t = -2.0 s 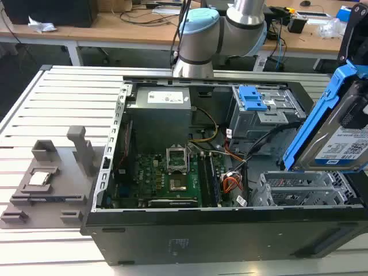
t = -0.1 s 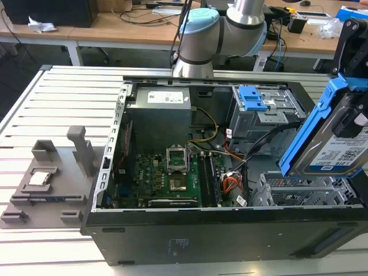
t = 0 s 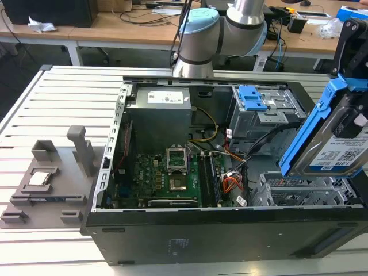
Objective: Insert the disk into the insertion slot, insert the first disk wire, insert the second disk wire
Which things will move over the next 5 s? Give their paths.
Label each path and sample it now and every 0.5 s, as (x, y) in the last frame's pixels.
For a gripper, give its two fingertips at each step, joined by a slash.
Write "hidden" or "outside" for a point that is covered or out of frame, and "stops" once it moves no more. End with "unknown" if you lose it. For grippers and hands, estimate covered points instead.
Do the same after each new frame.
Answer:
hard disk in blue caddy: (344, 130) (343, 131) (342, 132) (341, 133) (340, 135) (339, 137) (337, 139) (335, 141) (334, 143) (332, 145) (329, 144)
gripper: (333, 116)/(344, 131) (332, 117)/(344, 132) (331, 119)/(342, 134) (330, 120)/(341, 135) (329, 122)/(340, 137) (328, 123)/(339, 138) (327, 125)/(338, 140) (325, 127)/(336, 142) (324, 130)/(334, 144) (322, 132)/(332, 147) (318, 132)/(328, 146)

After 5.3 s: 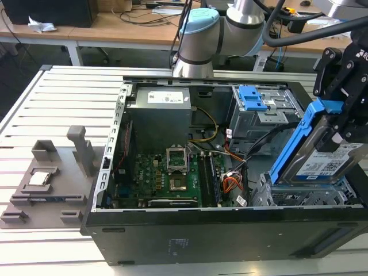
hard disk in blue caddy: (327, 144) (324, 144) (320, 145) (317, 148) (314, 152) (312, 155) (309, 158) (307, 161) (304, 167) (300, 175) (296, 183)
gripper: (316, 131)/(326, 146) (313, 131)/(322, 145) (311, 133)/(319, 147) (309, 136)/(317, 150) (306, 140)/(314, 154) (304, 144)/(312, 157) (302, 147)/(309, 161) (300, 151)/(307, 165) (299, 152)/(306, 166) stops

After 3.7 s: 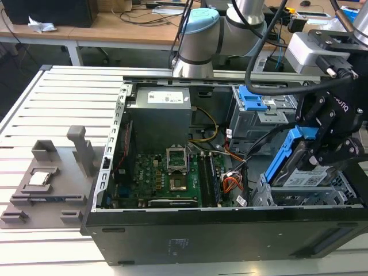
hard disk in blue caddy: (306, 163) (302, 171) (298, 178) (294, 186) (290, 194) stops
gripper: (299, 152)/(306, 165) (299, 153)/(306, 166) (298, 151)/(307, 168) (298, 151)/(306, 168) (302, 159)/(302, 160) (301, 160)/(302, 160) (301, 160)/(302, 160) (303, 162)/(303, 162) (308, 164)/(308, 164) (312, 165)/(312, 165) (309, 169)/(310, 169)

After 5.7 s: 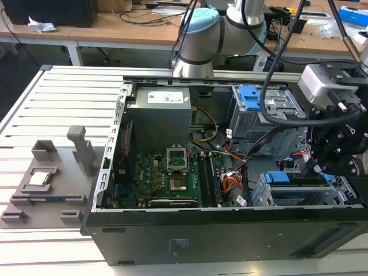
gripper: (312, 171)/(312, 172) (316, 171)/(316, 172) (316, 171)/(316, 172) (316, 171)/(316, 172) (313, 166)/(319, 177) (311, 161)/(318, 174) (310, 157)/(317, 170) (308, 152)/(316, 164) stops

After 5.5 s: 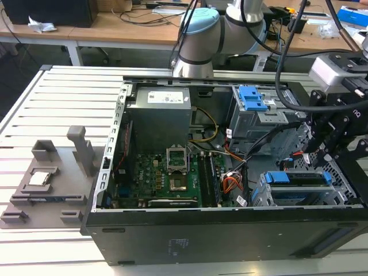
gripper: (311, 150)/(320, 162) (313, 145)/(322, 157) (318, 142)/(327, 154) (320, 143)/(329, 154) (321, 146)/(331, 157) (321, 147)/(332, 157) (324, 150)/(329, 154) (325, 151)/(328, 154) (328, 147)/(331, 151) (320, 147)/(323, 150) (310, 152)/(312, 155)

